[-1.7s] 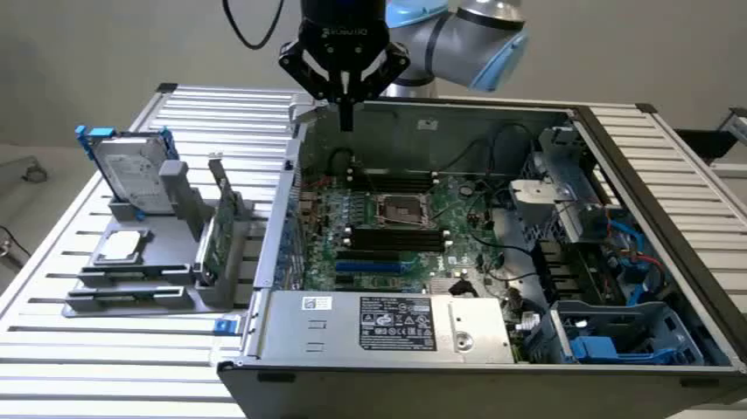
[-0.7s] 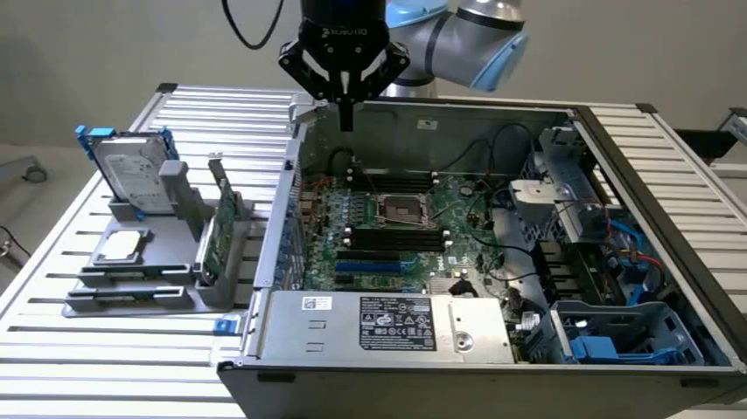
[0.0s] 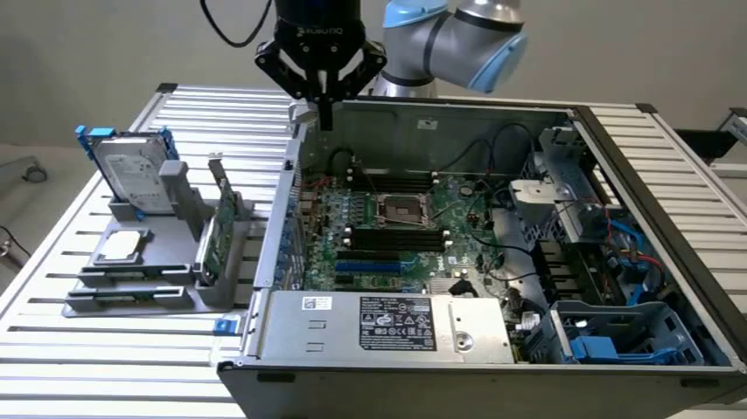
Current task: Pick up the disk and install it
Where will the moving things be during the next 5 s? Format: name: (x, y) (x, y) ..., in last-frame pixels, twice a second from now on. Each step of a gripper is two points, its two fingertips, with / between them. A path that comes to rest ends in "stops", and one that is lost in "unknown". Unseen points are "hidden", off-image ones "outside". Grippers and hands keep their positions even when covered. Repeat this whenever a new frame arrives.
gripper: (327, 125)/(326, 125) (306, 124)/(305, 124) (285, 125)/(284, 125) (264, 125)/(264, 125) (245, 126)/(244, 126) (226, 127)/(226, 127) (208, 128)/(207, 128) (190, 129)/(190, 129) (174, 128)/(173, 128) (157, 125)/(156, 125) (140, 123)/(140, 123)

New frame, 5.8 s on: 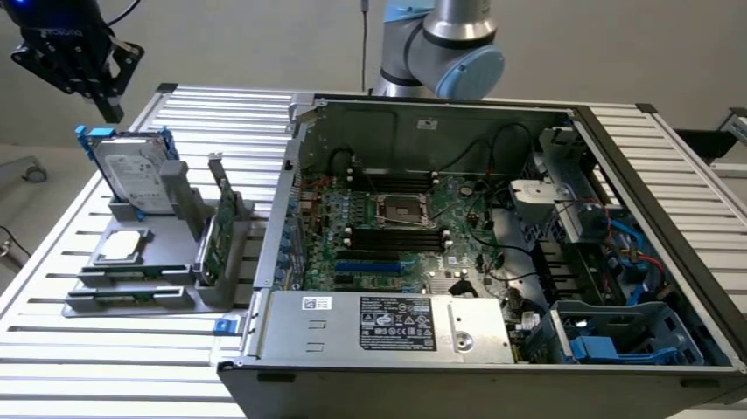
gripper: (115, 118)/(115, 118) (101, 113)/(101, 113) (99, 109)/(98, 109) (99, 109)/(98, 109) (99, 109)/(98, 109) (99, 109)/(99, 109) (94, 109)/(93, 109) stops

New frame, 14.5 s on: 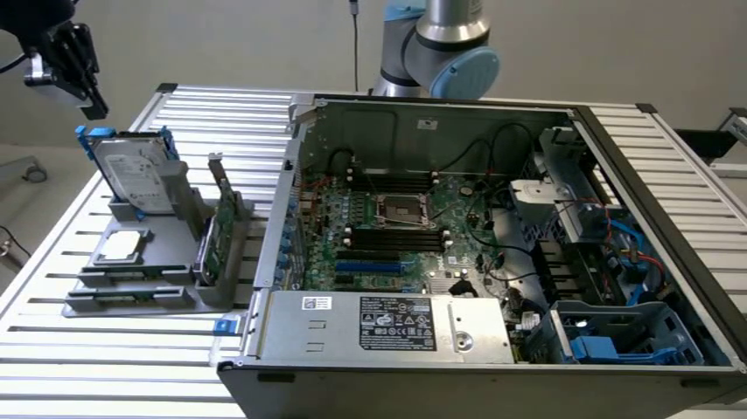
gripper: (99, 113)/(98, 115) (100, 107)/(95, 120) (102, 107)/(95, 123) (103, 109)/(95, 125) (105, 111)/(96, 131) (107, 117)/(97, 137) (107, 123)/(97, 142) (110, 128)/(100, 148) (113, 134)/(103, 153) (114, 138)/(104, 158) (115, 141)/(105, 161)

